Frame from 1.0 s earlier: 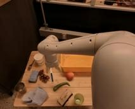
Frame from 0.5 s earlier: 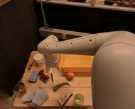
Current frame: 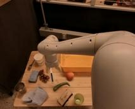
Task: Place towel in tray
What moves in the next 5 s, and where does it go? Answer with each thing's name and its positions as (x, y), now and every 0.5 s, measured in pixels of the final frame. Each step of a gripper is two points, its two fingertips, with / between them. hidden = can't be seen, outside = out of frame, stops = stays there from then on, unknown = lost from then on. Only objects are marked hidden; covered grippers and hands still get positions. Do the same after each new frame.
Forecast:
robot's right gripper: (47, 72)/(60, 70) (47, 72)/(60, 70) (47, 72)/(60, 70) (45, 73)/(58, 70) (34, 87)/(48, 80) (30, 97)/(44, 88) (28, 98)/(41, 88) (25, 102)/(37, 91) (27, 105)/(39, 94) (28, 103)/(35, 95) (30, 100)/(30, 100)

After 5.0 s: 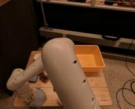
gray towel: (35, 98) (35, 97) (36, 92) (37, 90) (42, 82) (53, 71) (61, 61) (60, 61) (62, 55) (68, 51) (70, 55)
robot's right gripper: (30, 100)/(30, 100) (30, 97)/(31, 96) (33, 87)/(34, 86) (33, 87)/(34, 86) (38, 78)/(39, 77) (51, 61)/(52, 61) (58, 56)/(59, 56) (58, 56)/(59, 56) (63, 50)/(64, 50) (67, 46)/(71, 46) (67, 48)/(77, 50)

